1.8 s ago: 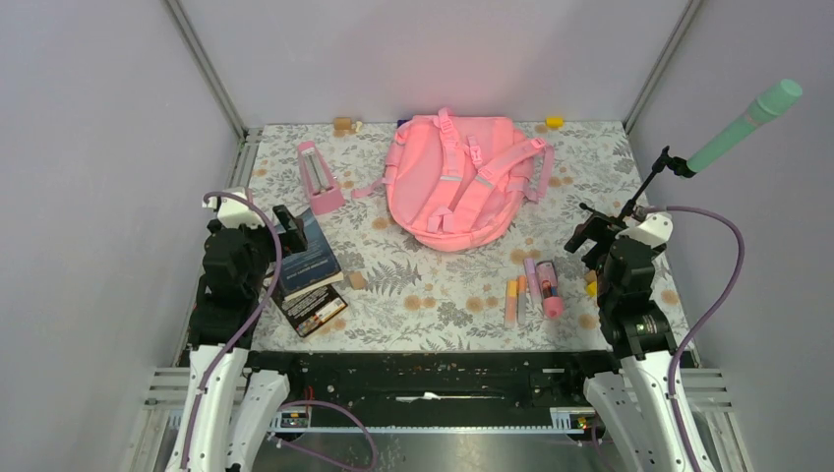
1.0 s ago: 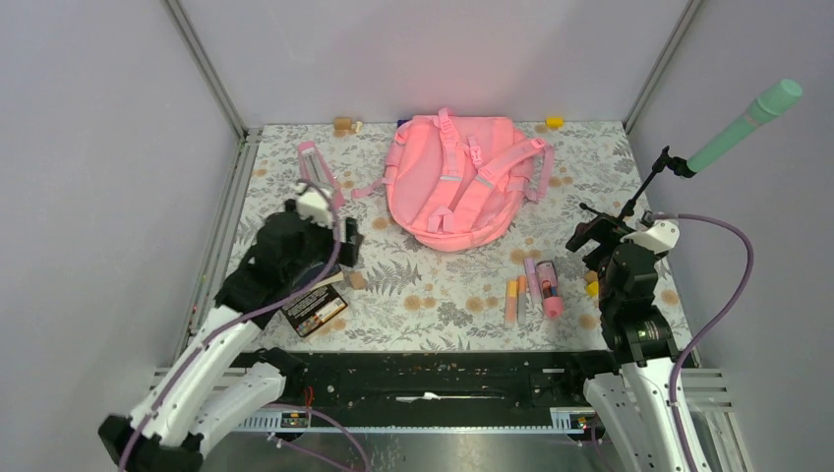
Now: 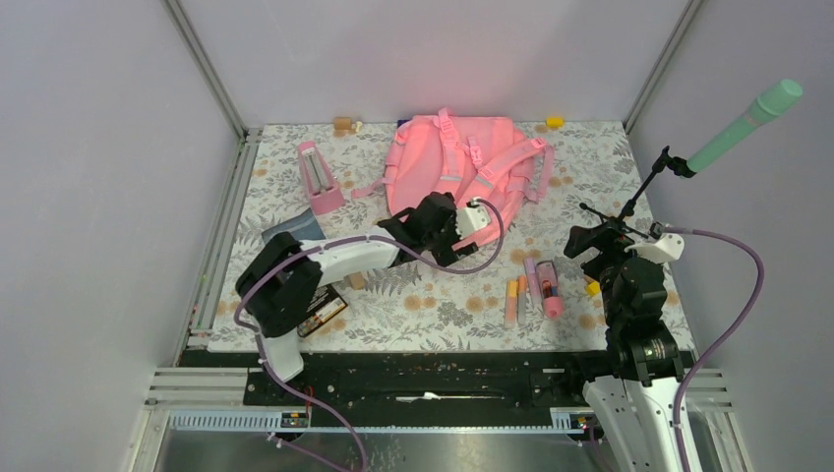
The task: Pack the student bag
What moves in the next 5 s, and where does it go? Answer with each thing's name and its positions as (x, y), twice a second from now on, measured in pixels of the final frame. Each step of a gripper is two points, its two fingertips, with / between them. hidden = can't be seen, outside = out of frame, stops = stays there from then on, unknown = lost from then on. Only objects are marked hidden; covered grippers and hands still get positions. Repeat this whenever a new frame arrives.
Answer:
pink backpack: (457, 180) (457, 177) (456, 171) (459, 156) (461, 142) (456, 133) (416, 128) (390, 132) (383, 134) (376, 128) (419, 147)
robot's left gripper: (439, 218)/(455, 251) (441, 220)/(453, 245) (442, 212)/(445, 215) (438, 164)/(443, 166) (452, 145)/(458, 145) (452, 123)/(457, 121) (396, 118)/(400, 115) (371, 120)/(374, 116) (366, 137)/(369, 134) (365, 141)/(368, 138) (398, 145)/(401, 144)
robot's right gripper: (575, 227)/(607, 246) (573, 225)/(605, 244) (570, 226)/(603, 244) (566, 226)/(599, 244) (517, 228)/(546, 225) (460, 214)/(491, 200) (455, 225)/(488, 214) (452, 230)/(484, 220) (416, 236)/(445, 216) (416, 199)/(424, 194) (472, 190)/(472, 190)

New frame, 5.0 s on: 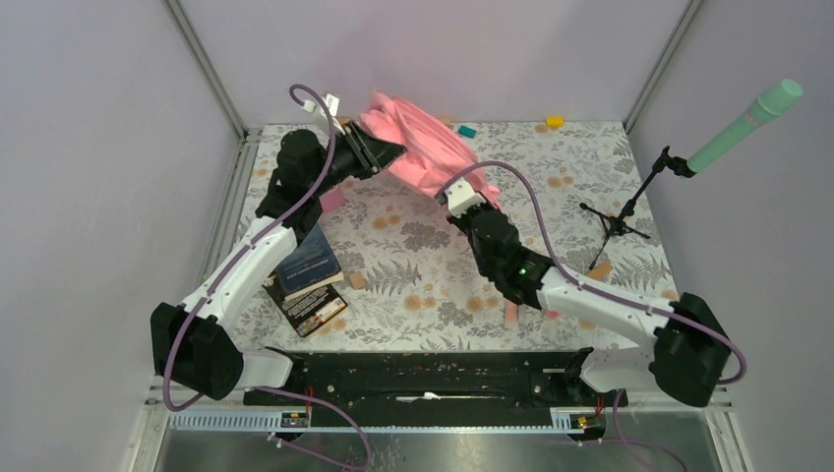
pink backpack: (424, 149) (430, 183) (426, 196) (424, 204) stops
robot's left gripper: (400, 149)/(403, 148) (384, 192)/(388, 191) (364, 215)/(368, 214) stops
robot's right gripper: (475, 193)/(475, 193) (449, 241)/(476, 221) (468, 265)/(499, 254) (460, 280)/(485, 272) (456, 271)/(472, 267) (456, 267)/(467, 265) (458, 267)/(462, 266) (461, 267)/(464, 266) (462, 277)/(466, 276) (457, 278)/(461, 277) (450, 279)/(454, 277)

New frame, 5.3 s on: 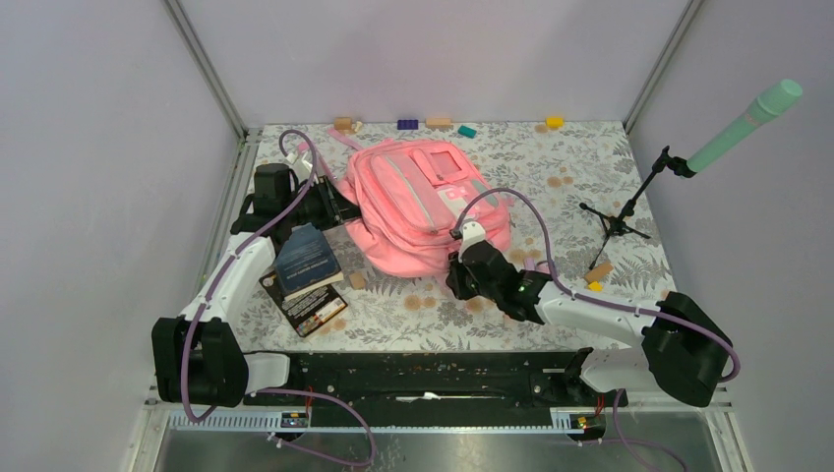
pink backpack: (424, 209) (425, 209) (424, 211) (421, 211) (417, 211) (413, 210) (413, 210) (412, 213) (411, 217) stops
robot's left gripper: (361, 214)/(365, 213) (362, 216)/(366, 214) (362, 213)/(366, 211) (361, 210)/(365, 208) (361, 204)/(364, 203) (362, 200)/(365, 200) (362, 198)/(365, 197) (351, 197)/(363, 197) (343, 214)/(362, 213) (343, 240)/(363, 236) (344, 249)/(358, 247)
robot's right gripper: (447, 281)/(451, 279) (443, 283)/(447, 282) (430, 285)/(434, 285) (425, 282)/(429, 282) (420, 279)/(423, 278) (409, 274)/(411, 273) (399, 271)/(402, 271) (393, 270)/(396, 269) (398, 274)/(401, 273) stops

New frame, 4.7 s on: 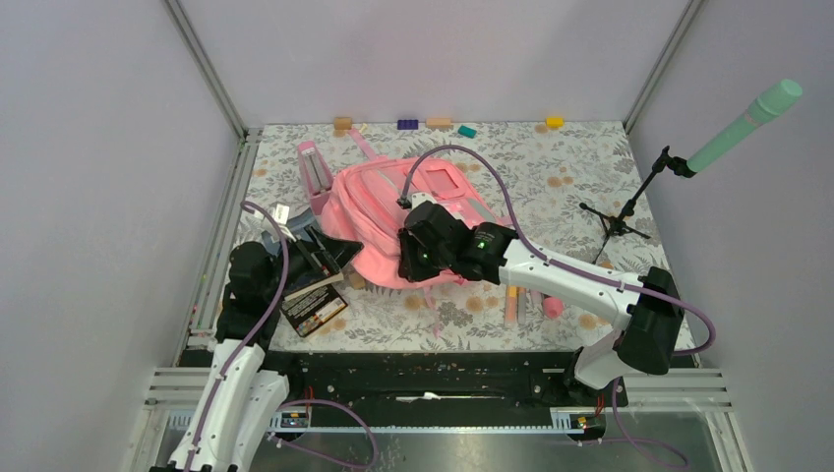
robot's left gripper: (342, 246)/(362, 243) (350, 246)/(354, 246) (355, 243)/(357, 243) (356, 244)/(358, 244) (355, 232)/(357, 232) stops
robot's right gripper: (401, 271)/(402, 271) (403, 272)/(404, 272) (406, 280)/(407, 279) (412, 266)/(414, 265) (409, 263)/(419, 248) (429, 254)/(450, 244) (414, 277)/(424, 276) (409, 264)/(418, 265) (408, 267)/(420, 269) (406, 261)/(418, 263) (406, 261)/(411, 261)

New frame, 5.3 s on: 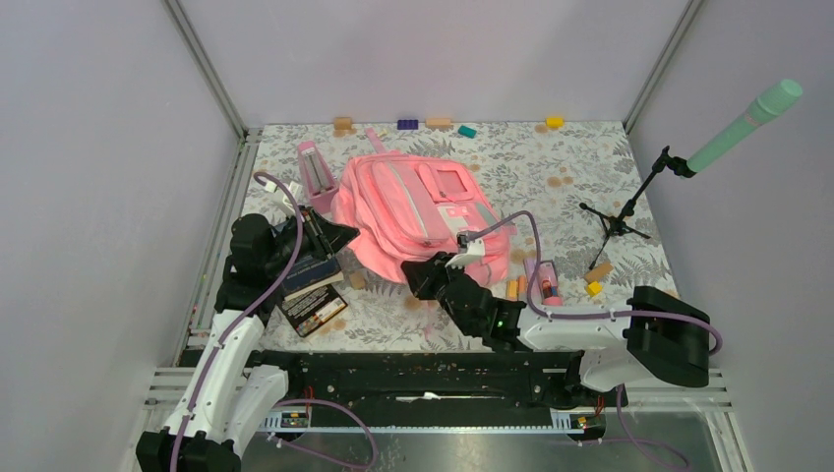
pink backpack: (420, 219) (420, 219) (420, 219) (419, 219) (419, 220) (419, 221) (423, 223) (437, 227) (447, 229) (451, 229) (446, 224)
robot's left gripper: (356, 229)/(358, 229) (356, 230)/(358, 230) (356, 230)/(358, 230) (356, 230)/(358, 231) (353, 231)/(355, 231) (355, 232)/(357, 232) (354, 234)/(366, 236) (321, 214)/(353, 213) (343, 223)/(363, 217) (355, 229)/(369, 224) (366, 229)/(378, 224)
robot's right gripper: (404, 262)/(406, 262) (403, 261)/(404, 261) (396, 264)/(399, 264) (391, 261)/(394, 261) (391, 257)/(391, 257) (376, 245)/(376, 245) (377, 234)/(377, 234) (401, 261)/(401, 261) (416, 279)/(416, 279) (420, 280)/(420, 280) (423, 279)/(423, 279)

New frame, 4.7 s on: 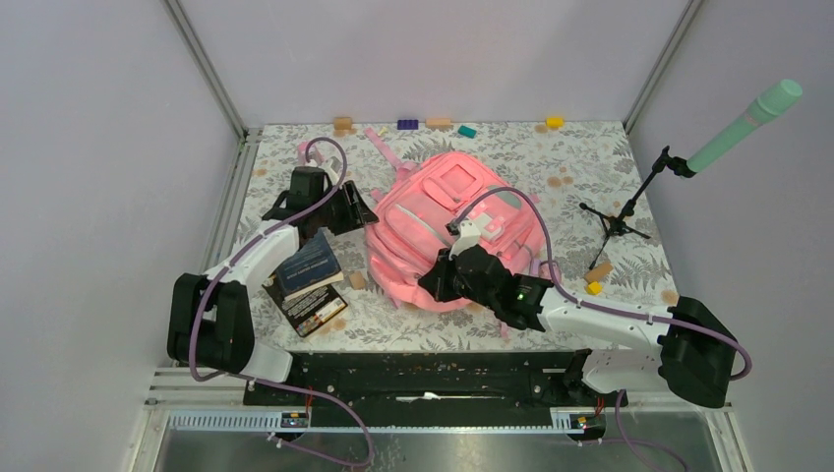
pink backpack: (452, 229) (439, 219) (426, 209) (416, 201) (416, 202) (417, 203) (417, 203) (418, 203) (422, 202) (431, 200) (438, 197)
robot's left gripper: (364, 224)/(377, 219) (371, 231)/(379, 228) (368, 226)/(368, 226) (367, 225)/(367, 225) (370, 229)/(370, 229) (370, 230)/(370, 230) (369, 231)/(369, 231) (369, 231)/(369, 231) (381, 235)/(381, 234) (398, 230)/(399, 230) (408, 229)/(408, 229)
robot's right gripper: (421, 279)/(421, 279) (424, 278)/(424, 278) (427, 274)/(427, 274) (445, 238)/(445, 238) (446, 246)/(446, 246) (445, 254)/(445, 254) (422, 261)/(422, 261) (412, 261)/(412, 261) (427, 254)/(427, 254) (437, 253)/(437, 253) (422, 249)/(422, 249)

